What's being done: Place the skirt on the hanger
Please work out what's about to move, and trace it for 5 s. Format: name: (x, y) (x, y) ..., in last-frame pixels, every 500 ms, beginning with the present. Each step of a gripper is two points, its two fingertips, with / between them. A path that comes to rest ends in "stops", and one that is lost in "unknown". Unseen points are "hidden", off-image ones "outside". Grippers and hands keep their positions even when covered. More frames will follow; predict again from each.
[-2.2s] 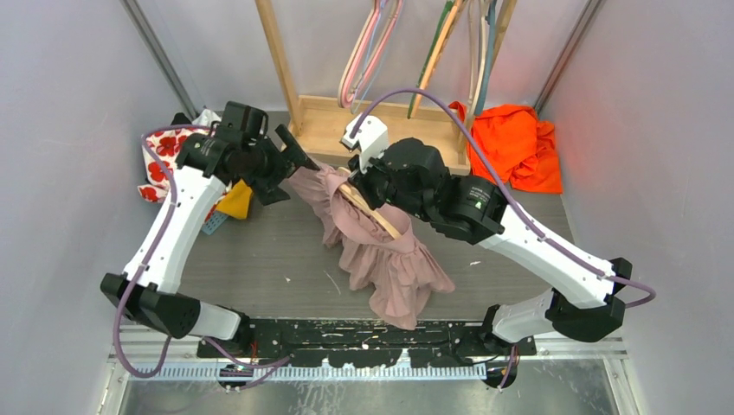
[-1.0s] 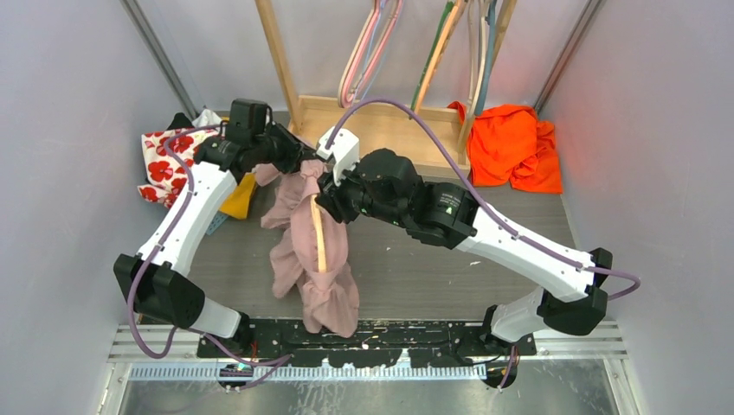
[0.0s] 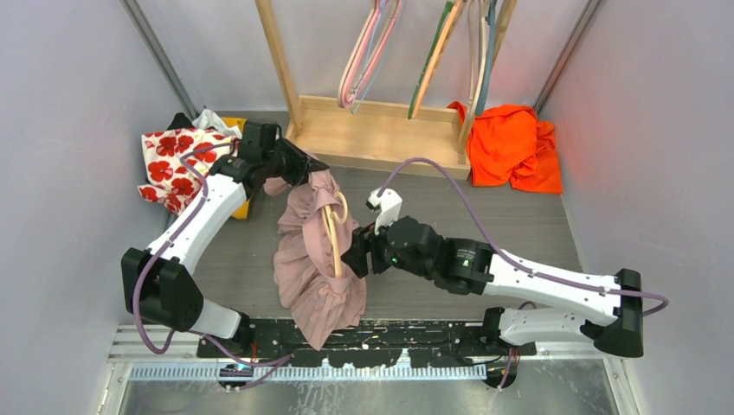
pink ruffled skirt: (318, 259) (318, 259) (329, 239) (338, 192) (334, 118) (374, 110) (416, 116) (388, 110) (375, 93) (375, 80) (373, 82)
light wooden hanger: (333, 232) (333, 232) (332, 213) (331, 149) (341, 70) (385, 66) (424, 67) (401, 58) (386, 42) (386, 30) (390, 26)
thin light blue wire hanger: (372, 55) (372, 55) (372, 55) (372, 55) (374, 55) hidden hidden (482, 48) (478, 48) (470, 50) (454, 55)
pink plastic hangers: (367, 50) (367, 50) (367, 50) (368, 50) (372, 50) hidden hidden (461, 48) (455, 50) (443, 54) (436, 57)
green hanger: (430, 57) (430, 57) (430, 57) (430, 57) (430, 57) hidden (461, 46) (470, 47) hidden hidden (450, 57)
orange hanger: (437, 55) (437, 55) (437, 55) (437, 55) (437, 55) (441, 55) (462, 50) (477, 50) (482, 49) (480, 50) (466, 55)
gray-blue plastic hanger: (486, 55) (486, 55) (486, 55) (486, 55) (486, 55) (486, 55) hidden (516, 55) (512, 55) (505, 55) (495, 55)
robot's left gripper: (324, 169)/(325, 167) (324, 169)/(325, 167) (312, 161)/(319, 147) (253, 130)/(277, 106) (240, 172)/(268, 152) (248, 190)/(276, 172) (252, 197)/(280, 180) (248, 200)/(277, 185) (248, 209)/(277, 194) (251, 213)/(280, 197) (253, 214)/(282, 198)
robot's right gripper: (343, 256)/(363, 243) (322, 254)/(340, 244) (331, 239)/(336, 237) (332, 175)/(338, 172) (331, 88)/(337, 88) (374, 81)/(380, 81) (429, 67)/(436, 68) (387, 74)/(393, 74) (387, 30)/(392, 31) (374, 24)/(379, 25) (365, 38)/(387, 43)

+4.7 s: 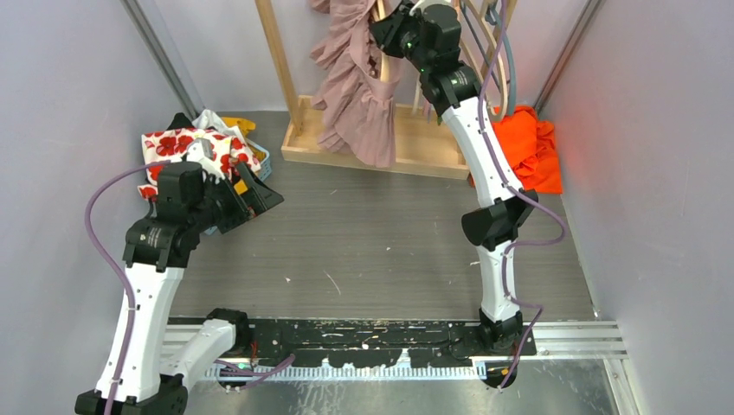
pink ruffled skirt: (358, 83) (386, 81) (388, 105) (369, 84) (378, 91) (367, 85) stops
light wooden hanger: (382, 30) (397, 23) (389, 25) (374, 30) (379, 32) (371, 30) stops
white skirt with red flowers: (197, 172) (197, 172) (197, 172) (197, 172) (197, 172) (198, 172) (206, 172) (264, 172) (330, 268) (337, 277) (339, 279)
thin light blue wire hanger: (464, 53) (445, 57) (443, 57) (435, 57) (424, 57) (417, 52) stops
pink plastic hangers: (436, 57) (436, 57) (437, 57) (427, 55) (413, 52) (405, 50) stops
green hanger: hidden (450, 57) (451, 60) (440, 59) (432, 57) (423, 54) stops
orange hanger: (477, 53) (457, 57) (461, 60) (447, 59) (441, 58) (429, 54) stops
gray-blue plastic hanger: (502, 55) (488, 55) (485, 55) (487, 55) (490, 55) (474, 54) (467, 52) (471, 53) (474, 54) stops
robot's left gripper: (252, 213)/(281, 197) (253, 213)/(282, 196) (253, 196)/(282, 178) (209, 170)/(240, 148) (202, 181)/(228, 160) (216, 177)/(217, 176) (210, 171)/(211, 170) (242, 131)/(243, 130) (299, 217)/(299, 217) (304, 283)/(307, 281) (292, 294)/(295, 292)
robot's right gripper: (370, 27)/(375, 29) (375, 51)/(399, 55) (504, 70)/(540, 65) (454, 123)/(488, 126) (437, 149)/(468, 150) (436, 168)/(466, 167) (433, 171)/(462, 170) (430, 174)/(457, 172) (420, 189)/(446, 189) (391, 226)/(410, 227) (349, 213)/(368, 211)

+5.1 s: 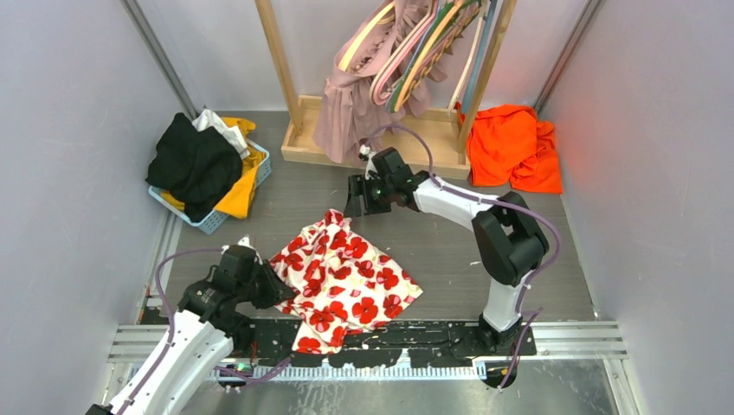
white skirt with red flowers: (339, 280) (339, 280) (339, 280) (355, 269) (369, 262) (382, 253) (382, 254) (385, 256) (387, 259) (380, 256) (353, 242)
robot's left gripper: (290, 296)/(293, 294) (289, 298)/(292, 296) (288, 296)/(291, 294) (291, 272)/(296, 268) (317, 260)/(323, 257) (315, 255)/(323, 253) (389, 270)/(405, 274) (387, 287)/(416, 302) (402, 291)/(413, 297) (408, 300)/(409, 301) (369, 284)/(370, 284)
robot's right gripper: (345, 216)/(363, 213) (339, 221)/(350, 219) (345, 219)/(346, 219) (383, 197)/(384, 197) (413, 191)/(414, 191) (432, 183)/(433, 183) (428, 185)/(428, 185) (427, 185)/(428, 185) (427, 185)/(428, 185) (427, 186)/(427, 186) (421, 184)/(422, 184)

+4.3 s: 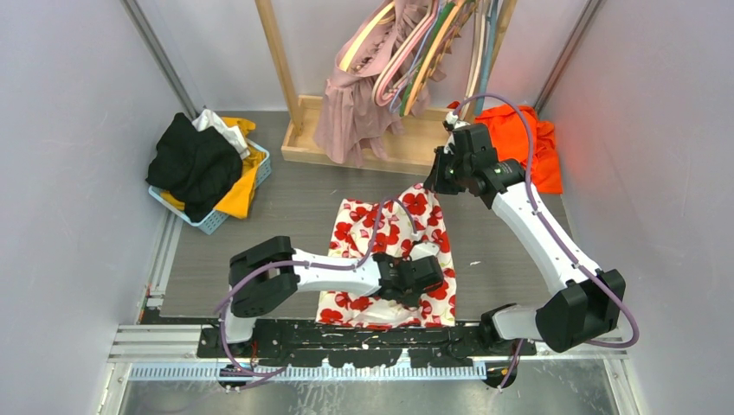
white skirt with red flowers: (389, 260) (362, 246) (335, 232) (308, 218) (324, 231) (341, 245) (356, 255) (369, 261) (371, 261) (368, 259) (366, 258)
thin light blue wire hanger: (415, 55) (411, 49) (408, 43) (404, 37) (409, 44) (415, 52) stops
pink plastic hangers: (403, 50) (398, 46) (394, 41) (390, 37) (395, 43) (401, 49) stops
green hanger: (425, 56) (420, 51) (414, 45) (408, 39) (414, 46) (420, 53) stops
orange hanger: (432, 56) (427, 49) (423, 42) (418, 35) (423, 43) (429, 52) stops
robot's left gripper: (412, 299)/(413, 300) (381, 292)/(383, 293) (343, 269)/(343, 269) (268, 218)/(268, 218) (247, 191)/(248, 191) (385, 256)/(386, 256) (443, 284)/(445, 285) (442, 284)/(455, 290) (365, 236)/(378, 236) (337, 216)/(348, 213) (313, 228)/(322, 225)
robot's right gripper: (427, 186)/(428, 186) (424, 186)/(425, 186) (409, 174)/(409, 174) (339, 124)/(339, 124) (316, 107)/(316, 107) (401, 180)/(401, 180) (417, 185)/(426, 189) (443, 173)/(458, 180) (449, 170)/(464, 175) (471, 140)/(486, 145) (462, 144)/(477, 148)

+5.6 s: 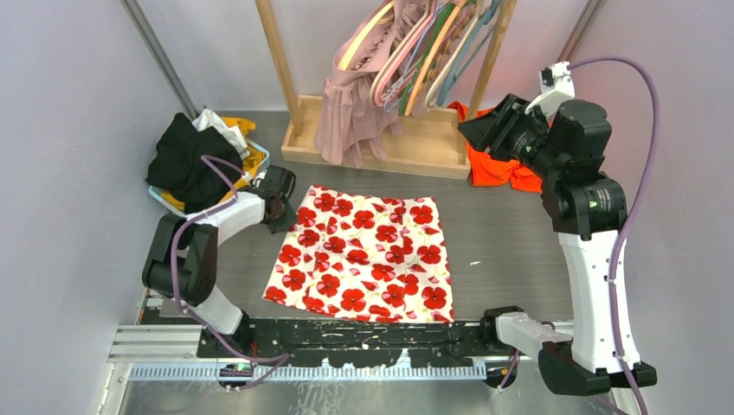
pink ruffled skirt: (366, 85) (366, 85) (366, 85) (366, 85) (366, 85) (366, 85) (367, 85) (371, 86) (375, 88) (381, 90) (385, 92)
light wooden hanger: (369, 31) (369, 31) (369, 31) (369, 31) (369, 31) (369, 31) (370, 31) (373, 32) (378, 33) (385, 34) (389, 34)
thin light blue wire hanger: (413, 55) (413, 55) (413, 55) (413, 55) (413, 55) (414, 55) (417, 56) (424, 58) (430, 60) (434, 60) (438, 61)
pink plastic hangers: (401, 50) (401, 50) (401, 50) (401, 50) (402, 50) (402, 50) (405, 51) (413, 53) (419, 54) (424, 55) (428, 55)
green hanger: (424, 56) (424, 56) (424, 56) (423, 56) (423, 56) (426, 56) (436, 56) (456, 57) (469, 57) stops
orange hanger: (432, 56) (432, 56) (432, 56) (431, 56) (431, 56) (438, 56) (452, 56) (478, 57) (493, 57) stops
gray-blue plastic hanger: (468, 53) (468, 53) (468, 53) (469, 53) (471, 53) (478, 54) (485, 55) (496, 55) stops
robot's left gripper: (284, 229)/(291, 225) (291, 208)/(319, 199) (282, 216)/(312, 208) (281, 220)/(311, 212) stops
robot's right gripper: (461, 125)/(476, 129) (445, 72)/(454, 74) (393, 70)/(400, 72) (416, 70)/(430, 72) (398, 56)/(409, 58) (402, 65)/(414, 68) (423, 70)/(437, 74) (458, 70)/(467, 73) (482, 69)/(495, 74) (484, 63)/(500, 68) (444, 76)/(456, 80)

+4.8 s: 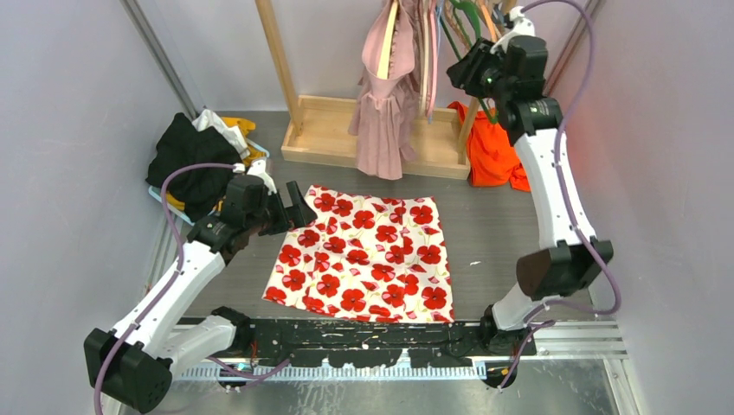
thin light blue wire hanger: (437, 61) (439, 61) (439, 61) (432, 60) (432, 60) (433, 60) (450, 58) (464, 81) (475, 117) (415, 197) (361, 244)
robot's left gripper: (285, 222)/(315, 214) (285, 222)/(315, 214) (285, 222)/(315, 215) (285, 222)/(315, 215) (285, 222)/(315, 215) (285, 221)/(315, 214) (285, 222)/(314, 214) (284, 221)/(314, 213) (279, 217)/(310, 210) (274, 221)/(305, 216) (267, 226)/(298, 222)
robot's right gripper: (450, 70)/(462, 74) (451, 62)/(466, 66) (451, 56)/(466, 61) (446, 54)/(461, 58) (433, 57)/(447, 60) (431, 57)/(442, 60) (445, 61)/(446, 62) (450, 61)/(451, 61) (468, 139)/(469, 139) (432, 223)/(433, 224) (359, 268)/(360, 268)

